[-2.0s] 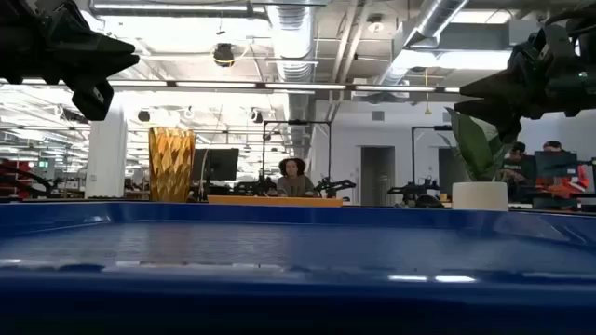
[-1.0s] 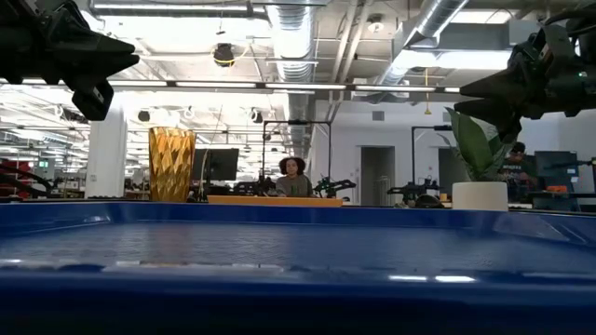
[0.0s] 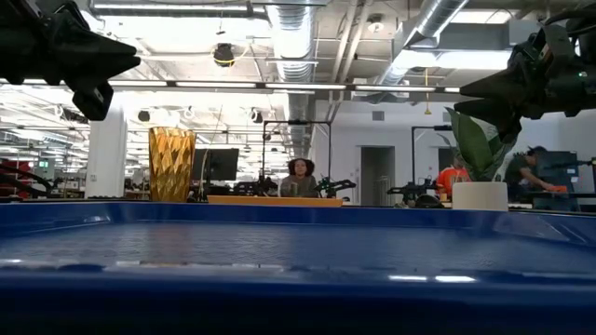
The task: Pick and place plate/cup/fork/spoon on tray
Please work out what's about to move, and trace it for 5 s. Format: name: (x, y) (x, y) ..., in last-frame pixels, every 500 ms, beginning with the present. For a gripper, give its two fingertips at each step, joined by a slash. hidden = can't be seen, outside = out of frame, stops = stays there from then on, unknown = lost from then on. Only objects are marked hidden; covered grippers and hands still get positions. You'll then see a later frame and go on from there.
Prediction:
robot's left gripper: (138, 60)/(135, 55) (145, 41)/(143, 32) outside outside (165, 5)/outside (171, 39)/(190, 29) (166, 87)/(182, 83) (168, 117)/(181, 114) (158, 137)/(169, 135) (164, 137)/(168, 137) (166, 137)/(171, 136)
robot's right gripper: (462, 94)/(457, 111) (462, 94)/(457, 111) (460, 60)/(455, 82) (465, 41)/(459, 64) (455, 3)/(455, 25) (419, 14)/(424, 37) (403, 36)/(410, 57) (396, 49)/(405, 69) stops

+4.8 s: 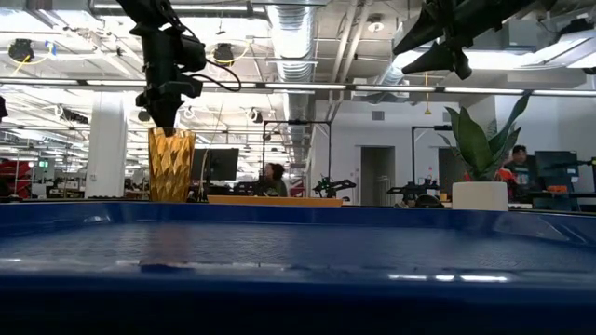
amber faceted cup: (171, 165) (171, 165) (170, 166) (176, 111) (171, 82) (155, 105) (152, 132) (156, 138) (158, 142) stops
robot's left gripper: (168, 137)/(170, 136) (160, 146)/(165, 145) (164, 140)/(164, 140) (174, 79)/(174, 78) (178, 45)/(178, 45) (160, 77)/(160, 77) (167, 98)/(167, 98) (170, 101)/(169, 99) (173, 104)/(167, 96) (202, 70)/(201, 49) (228, 69)/(242, 59)

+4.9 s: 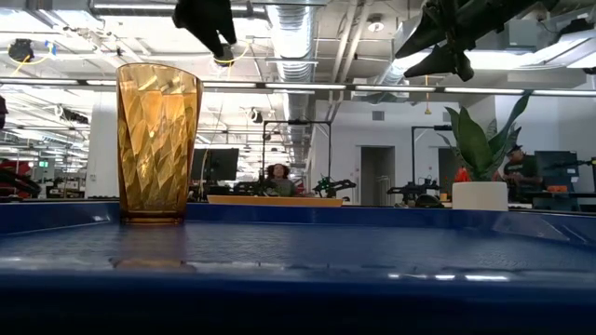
orange plate: (275, 201) (275, 201) (275, 201) (277, 201) (284, 196) (294, 173) (291, 109) (290, 71) hidden hidden hidden
robot's left gripper: (223, 59)/(235, 48) (212, 116)/(232, 109) (206, 175)/(229, 173) (208, 216)/(225, 214) (227, 210)/(227, 210) (251, 168)/(251, 168) (257, 115)/(257, 115) (239, 28)/(239, 28) outside outside outside
robot's right gripper: (397, 56)/(406, 75) (398, 58)/(407, 77) (398, 59)/(407, 77) (398, 58)/(407, 77) (398, 59)/(407, 77) (398, 59)/(407, 77) (398, 59)/(407, 77) (398, 59)/(407, 77) (398, 58)/(407, 77) (398, 59)/(407, 77) (388, 77)/(398, 93)

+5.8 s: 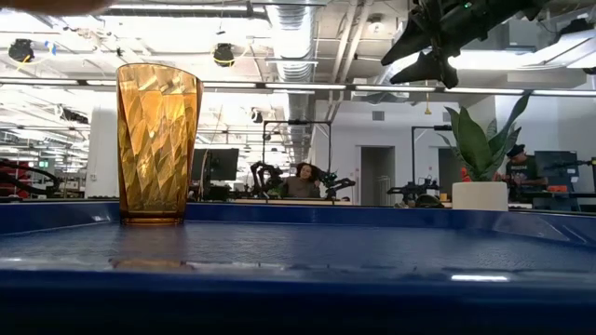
orange plate: (42, 2) (28, 45) (54, 46) (73, 52) (81, 66) (90, 80) (99, 87) (110, 89) (128, 118) (126, 165) (126, 213)
robot's left gripper: outside outside outside outside outside outside outside outside (20, 176)/(20, 176) (29, 181)/(38, 175) (6, 194)/(46, 171)

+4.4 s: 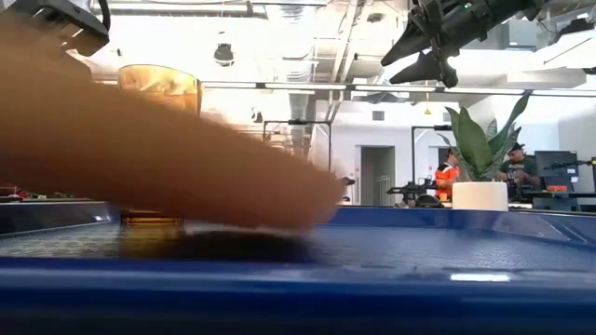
orange plate: (126, 154) (126, 213) stops
robot's left gripper: (31, 179)/(35, 177) (17, 188)/(51, 166) outside/(42, 134) (34, 119)/(71, 90) (71, 112)/(101, 84) (77, 113)/(106, 85) (83, 113)/(113, 86) (91, 116)/(120, 90) (93, 117)/(122, 91) (94, 116)/(122, 91) (107, 99)/(129, 72)
robot's right gripper: (383, 62)/(392, 81) (383, 62)/(392, 81) (381, 82)/(392, 98) (384, 145)/(403, 152) (389, 195)/(410, 197) (377, 206)/(399, 211) (358, 177)/(378, 183) (374, 195)/(396, 198) (377, 217)/(392, 218) (378, 201)/(381, 201) (400, 150)/(405, 152)

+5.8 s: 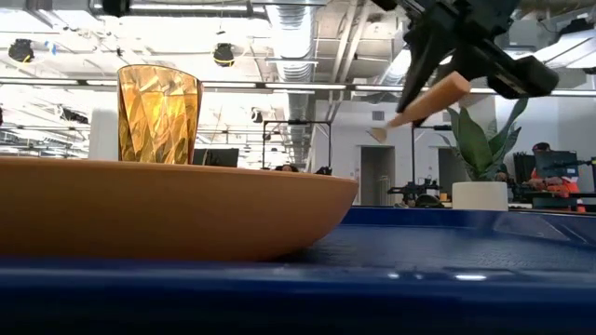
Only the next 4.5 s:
fork with orange handle: (423, 106) (391, 86) (372, 80) (354, 74) (349, 77) (347, 82) (344, 87) (341, 92) (389, 58) (438, 23)
robot's left gripper: outside (278, 58)/(292, 27) (302, 81)/(319, 51) (304, 90)/(322, 63) (313, 90)/(325, 71) (314, 89)/(321, 81) (319, 84)/(320, 84) (319, 84)/(319, 84) (343, 38)/(343, 38) (399, 56)/(399, 56)
robot's right gripper: (406, 109)/(414, 114) (376, 83)/(382, 89) (357, 76)/(362, 82) (341, 72)/(346, 78) (340, 72)/(345, 78) (339, 77)/(344, 82) (339, 77)/(344, 83) (331, 67)/(352, 92) outside/(408, 30) outside

